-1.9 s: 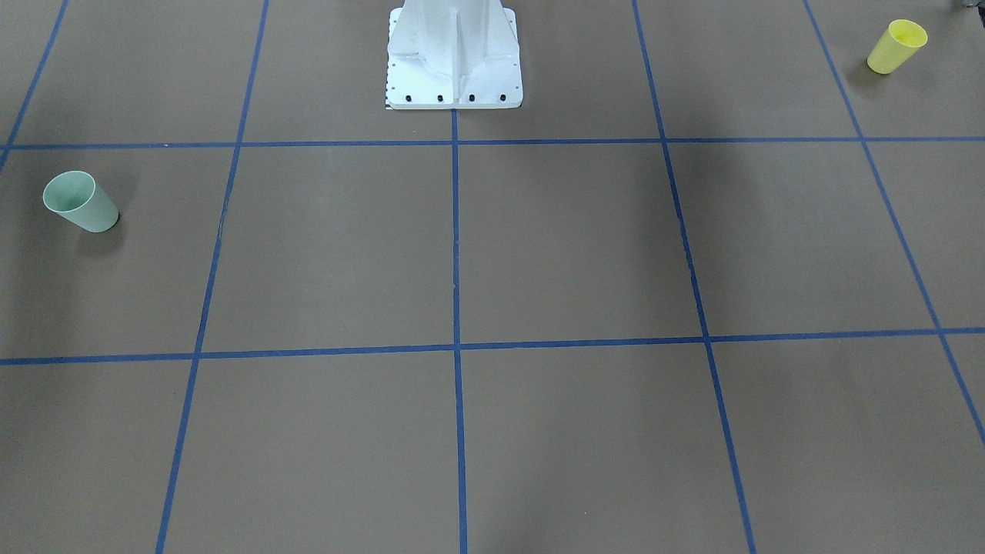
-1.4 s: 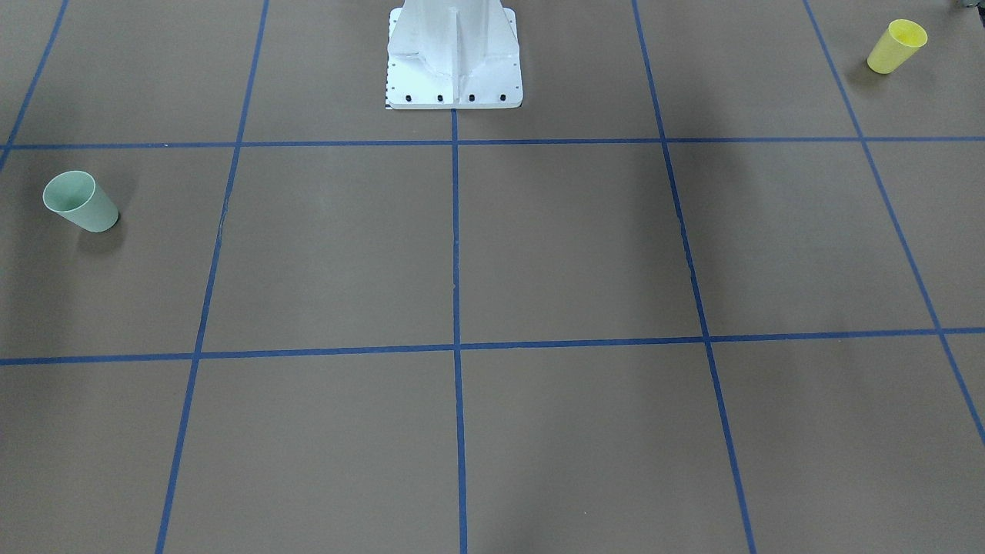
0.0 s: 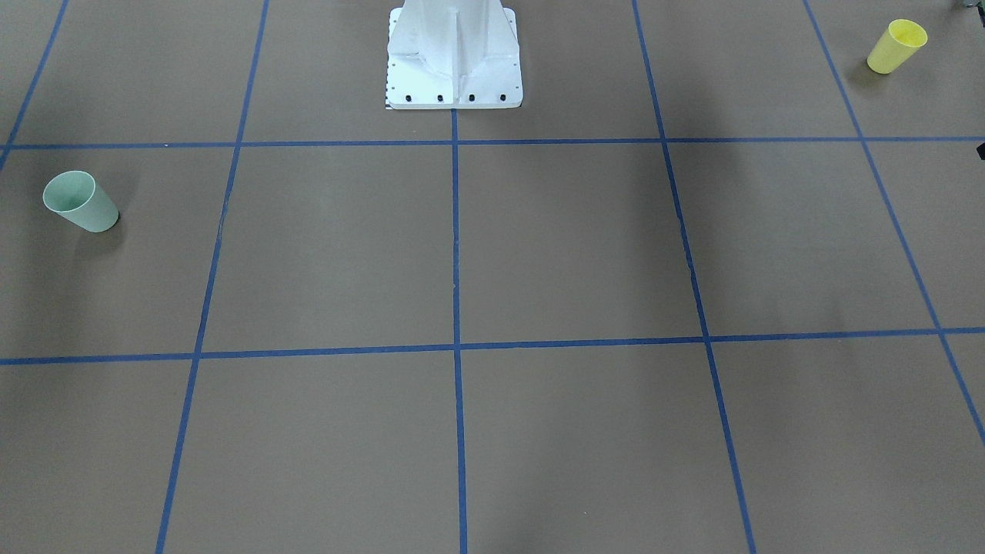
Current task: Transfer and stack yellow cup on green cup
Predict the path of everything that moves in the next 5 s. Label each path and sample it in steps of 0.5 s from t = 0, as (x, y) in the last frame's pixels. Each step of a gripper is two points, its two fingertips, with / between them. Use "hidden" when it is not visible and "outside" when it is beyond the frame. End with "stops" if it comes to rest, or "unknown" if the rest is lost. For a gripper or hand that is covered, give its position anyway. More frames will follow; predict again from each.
robot's left gripper: outside/(964, 164) (949, 169)/(914, 193) (897, 189)/(874, 228) (903, 151)/(894, 197) (913, 97)/(921, 145) (911, 80)/(936, 118) (871, 62)/(899, 95) (863, 52)/(889, 83) (869, 49)/(897, 78) stops

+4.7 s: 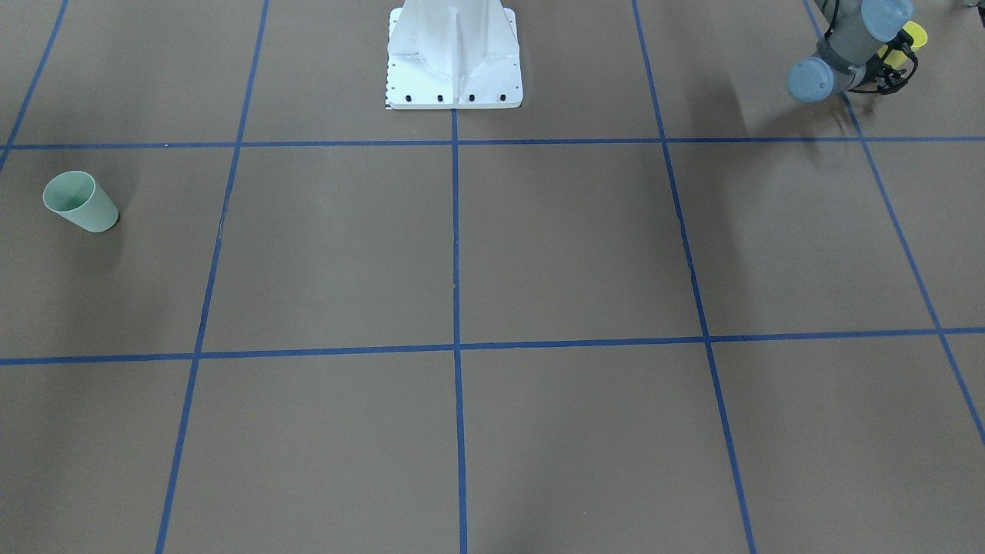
yellow cup: (896, 46) (897, 47) (898, 47) (914, 41) (941, 29) (962, 53) (972, 131) (892, 217) (725, 311) (563, 314) (473, 283)
robot's left gripper: (873, 45)/(901, 73) (874, 47)/(901, 75) (874, 44)/(901, 72) (882, 41)/(903, 60) (939, 14)/(958, 37) (966, 30)/(974, 59) (983, 126)/(982, 157) (933, 246)/(917, 276) (775, 344)/(740, 364) (551, 321)/(509, 317) (484, 297)/(451, 276)
robot's right gripper: outside outside outside outside outside outside outside outside (32, 243)/outside (149, 246)/(75, 270) (234, 245)/(168, 268)

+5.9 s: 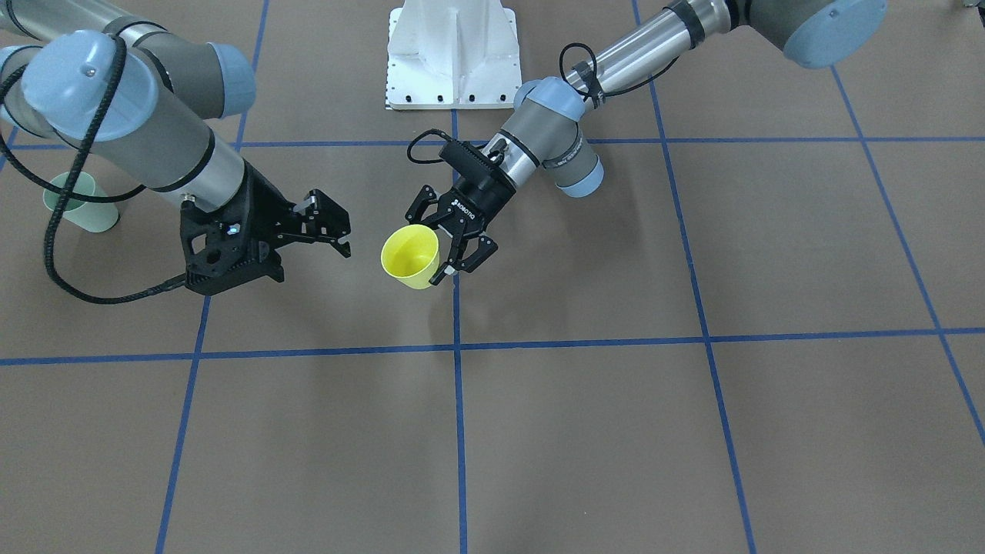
yellow cup: (413, 257) (409, 249) (406, 245) (403, 243) (402, 242) (402, 242) (400, 242) (399, 242) (333, 248) (201, 226) (107, 191)
robot's left gripper: (429, 281)/(402, 255) (425, 273)/(398, 247) (420, 268)/(394, 242) (419, 267)/(392, 241) (418, 267)/(391, 240) (418, 267)/(391, 240) (416, 265)/(390, 239) (419, 265)/(386, 231) (423, 261)/(384, 223) (442, 277)/(397, 241) (472, 307)/(423, 276)
robot's right gripper: (346, 254)/(286, 276) (385, 263)/(326, 284) (402, 256)/(346, 276) (396, 252)/(352, 269) (396, 245)/(354, 262) (384, 252)/(370, 258) (383, 253)/(374, 257) (380, 254)/(377, 256) (336, 260)/(333, 261) (160, 238)/(158, 239) (48, 168)/(45, 168)

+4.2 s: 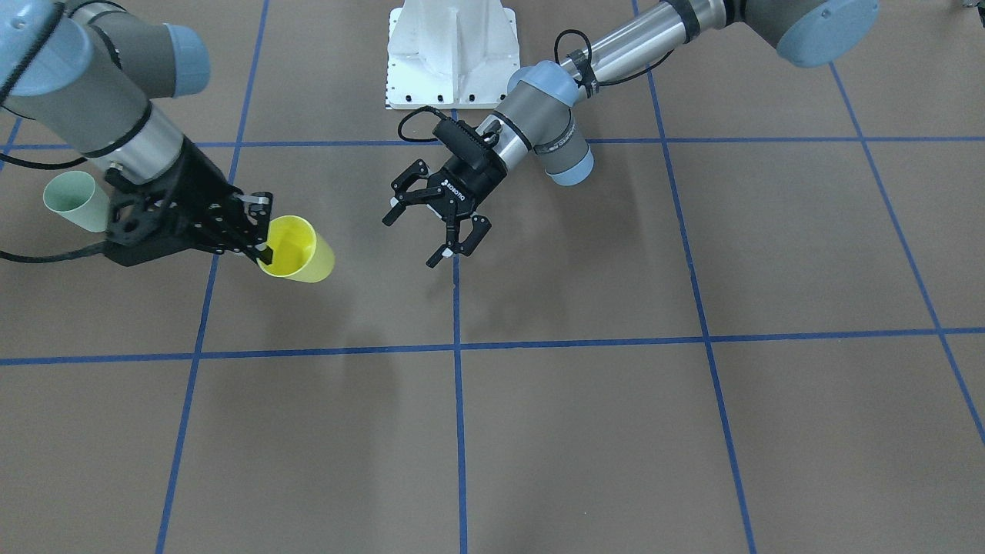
yellow cup: (297, 251) (143, 211) (91, 179) (63, 165) (46, 163) (46, 167) (47, 171) (62, 186) (72, 195) stops
robot's left gripper: (427, 264)/(386, 226) (456, 291)/(409, 257) (474, 310)/(425, 278) (474, 310)/(425, 279) (474, 310)/(425, 279) (474, 310)/(425, 279) (475, 311)/(425, 279) (475, 312)/(426, 281) (477, 313)/(427, 282) (514, 349)/(462, 322) (638, 433)/(579, 420)
robot's right gripper: (277, 260)/(274, 261) (102, 211)/(100, 211) (31, 152)/(29, 152) (19, 150)/(16, 150) (16, 160)/(14, 160) (19, 164)/(17, 163) (21, 170)/(19, 170) (22, 171)/(20, 171) (37, 173)/(6, 170) (44, 202)/outside (11, 275)/outside

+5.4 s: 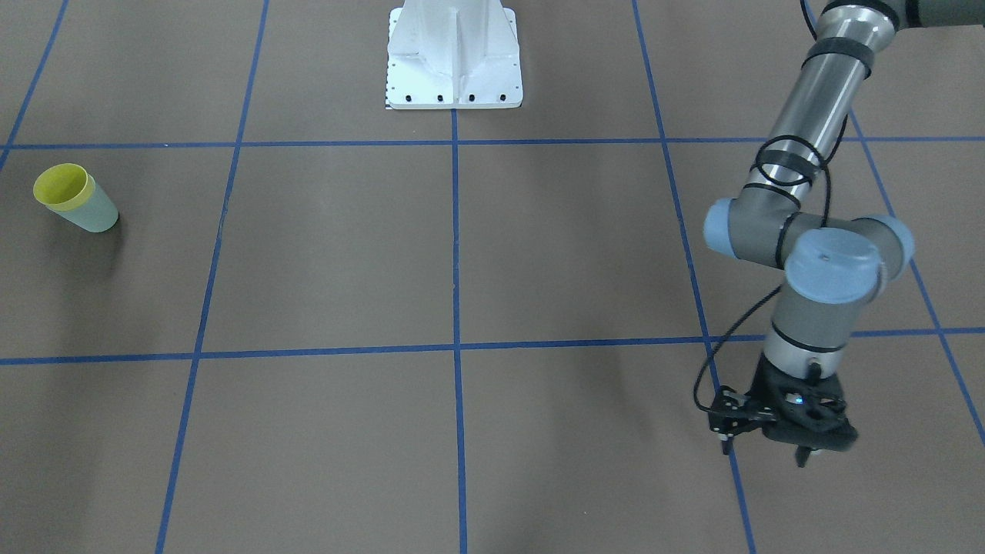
robot's left gripper: (792, 460)/(725, 448) (936, 405)/(878, 397) outside outside outside outside outside outside outside stops

